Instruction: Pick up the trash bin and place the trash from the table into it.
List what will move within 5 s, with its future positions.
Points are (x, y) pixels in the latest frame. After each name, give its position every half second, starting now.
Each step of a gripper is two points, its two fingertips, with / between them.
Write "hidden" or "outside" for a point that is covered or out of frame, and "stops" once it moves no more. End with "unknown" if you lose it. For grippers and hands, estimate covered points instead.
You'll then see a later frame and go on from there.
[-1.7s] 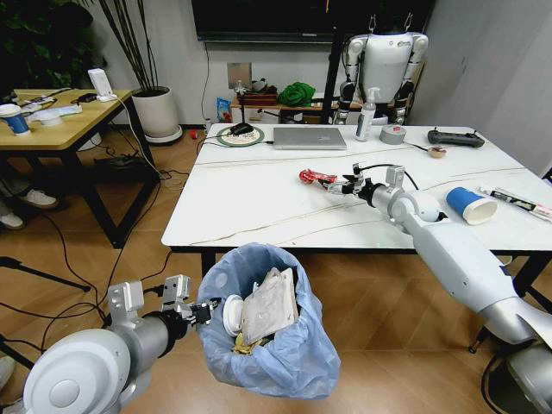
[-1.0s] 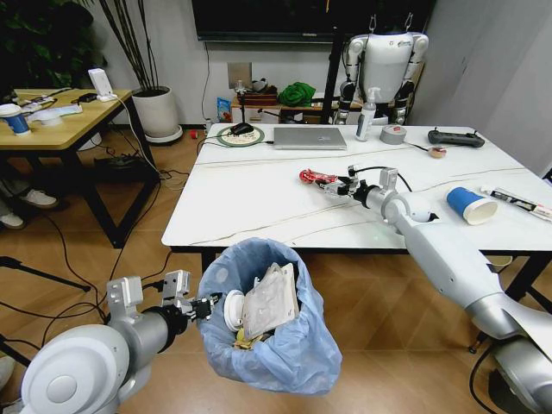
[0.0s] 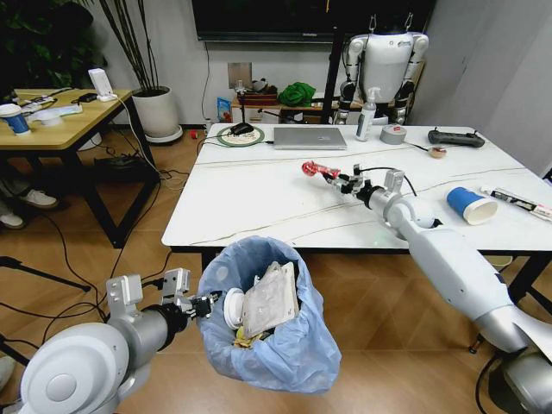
trash bin with blue liner: (268, 315) (269, 317) (270, 319) (270, 319) (268, 317) (267, 317) (262, 321) (257, 324) (257, 326) stops
crushed red soda can: (321, 170) (296, 179) (272, 189) (255, 206) (249, 234) (241, 281) (227, 306) (225, 312) (226, 313) stops
small black and gold battery: hidden hidden hidden hidden (440, 230) (440, 230) (440, 230) hidden hidden hidden (351, 231)
small dark green battery: hidden hidden hidden hidden (430, 215) (430, 215) hidden hidden hidden hidden (346, 215)
blue and white paper cup: (471, 205) (471, 205) (471, 205) (471, 205) (471, 205) (471, 205) (471, 205) (466, 205) (441, 205) (415, 205) (386, 205)
robot's left gripper: (219, 294)/(220, 294) (220, 290)/(220, 290) (221, 292)/(221, 292) (221, 297)/(221, 297) (219, 296)/(219, 296) (219, 294)/(219, 294) (210, 304)/(210, 304) (208, 305)/(208, 305) stops
robot's right gripper: (337, 173)/(327, 174) (319, 165)/(309, 168) (291, 177)/(280, 186) (278, 207)/(267, 222) (276, 229)/(267, 245) (279, 230)/(263, 261) (332, 177)/(299, 190) (392, 188)/(356, 191) (395, 194)/(359, 197) (395, 197)/(360, 199) (392, 210)/(356, 209)

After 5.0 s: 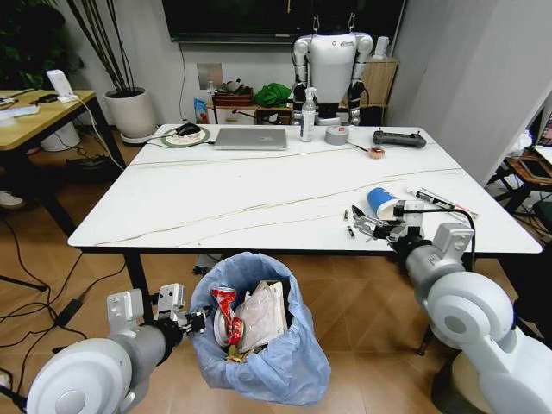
small black and gold battery: (351, 231) hidden hidden hidden (354, 231) (353, 230) (350, 223) (286, 215) (238, 253) hidden hidden
robot's right gripper: (392, 210)/(356, 209) (378, 213)/(346, 212) (364, 225)/(346, 224) (360, 232)/(349, 231) (359, 233)/(348, 233) (355, 235)/(353, 235) (353, 228)/(352, 228) (292, 212)/(292, 212) (237, 266)/(237, 266) (252, 249)/(239, 264) (346, 182)/(313, 183)

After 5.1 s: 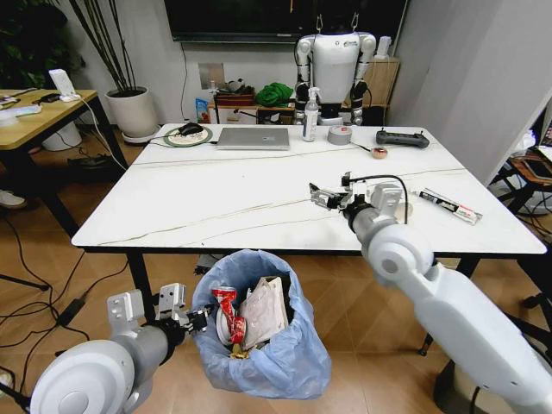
robot's right gripper: (346, 186)/(314, 185) (347, 196)/(316, 194) (355, 206)/(325, 205) (358, 212)/(335, 211) (355, 216)/(337, 214) (356, 217)/(341, 215) (354, 218)/(346, 217) (350, 217)/(350, 217) (307, 197)/(307, 197) (249, 245)/(249, 245) (247, 266)/(242, 275)

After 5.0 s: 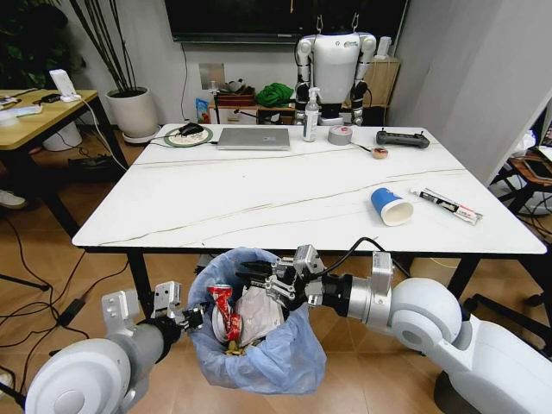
blue and white paper cup: (391, 206) (381, 206) (371, 206) (361, 205) (357, 204) (352, 202) (354, 201) (352, 200) (350, 197) (339, 196) (288, 200)
robot's right gripper: (247, 266)/(242, 275) (300, 212)/(276, 220) (375, 202)/(340, 203) (381, 211)/(346, 211) (376, 210)/(344, 209) (379, 209)/(348, 207) (373, 210)/(343, 207) (361, 205)/(336, 200) (347, 198)/(337, 197) (343, 193)/(343, 193) (294, 188)/(294, 188)

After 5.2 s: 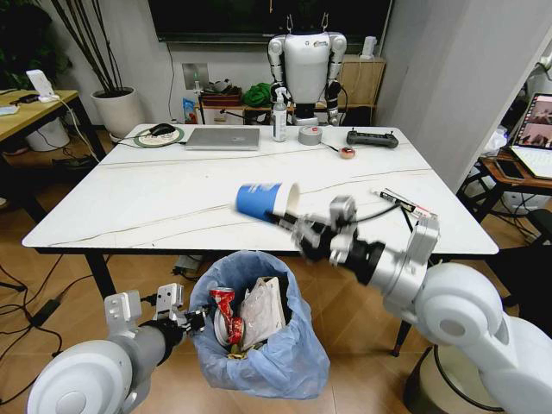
blue and white paper cup: (267, 202) (255, 245) (241, 292) (234, 316) (234, 319) stops
robot's right gripper: (268, 220)/(268, 220) (251, 276)/(251, 276) (258, 294)/(255, 302) (281, 249)/(262, 273) (378, 200)/(342, 202) (388, 209)/(352, 210) stops

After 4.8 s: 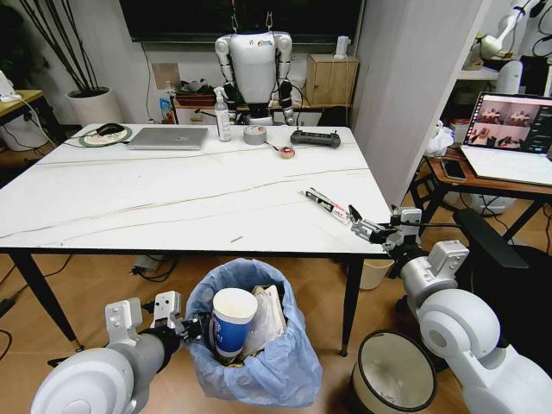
robot's right gripper: (389, 207)/(354, 208) (389, 207)/(354, 208) (389, 207)/(354, 208) (389, 207)/(354, 208) (389, 207)/(354, 208) (389, 207)/(354, 208) (389, 207)/(354, 208) (397, 196)/(363, 195) (395, 191)/(363, 189) (379, 193)/(350, 193) (380, 203)/(352, 204)

